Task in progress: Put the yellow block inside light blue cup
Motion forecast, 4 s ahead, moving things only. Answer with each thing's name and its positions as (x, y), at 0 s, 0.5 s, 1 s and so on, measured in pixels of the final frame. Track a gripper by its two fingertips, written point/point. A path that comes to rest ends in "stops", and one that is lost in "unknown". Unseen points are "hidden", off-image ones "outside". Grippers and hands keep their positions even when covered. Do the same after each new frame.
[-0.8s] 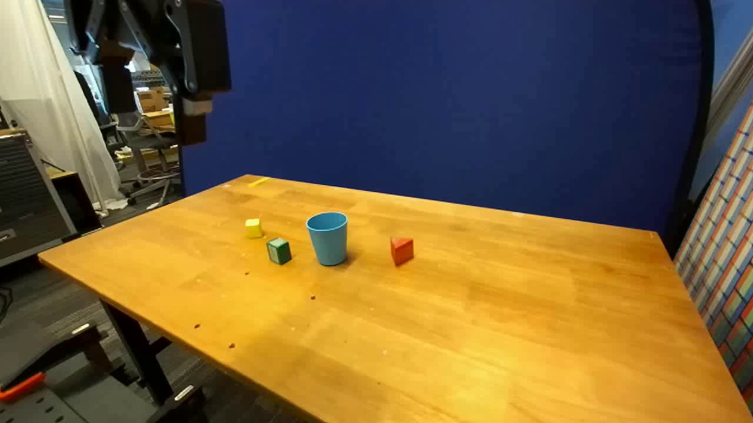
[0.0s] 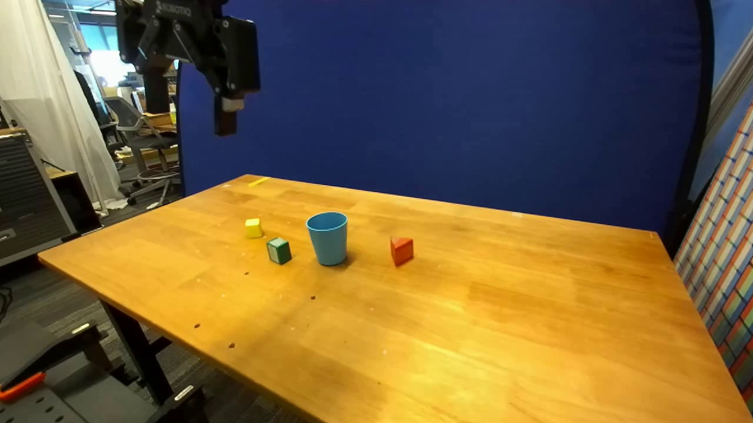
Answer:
yellow block: (254, 228) (254, 228) (254, 228) (254, 228) (254, 228) (254, 228) (253, 230) (287, 206) (319, 186)
black robot gripper: (158, 113)/(226, 134) (197, 144)/(253, 160) (237, 175)/(281, 185) (263, 202)/(297, 208) (255, 217)/(287, 224) (248, 227)/(273, 232) (248, 232)/(261, 238) (283, 210)/(293, 216) (316, 190)/(325, 195)

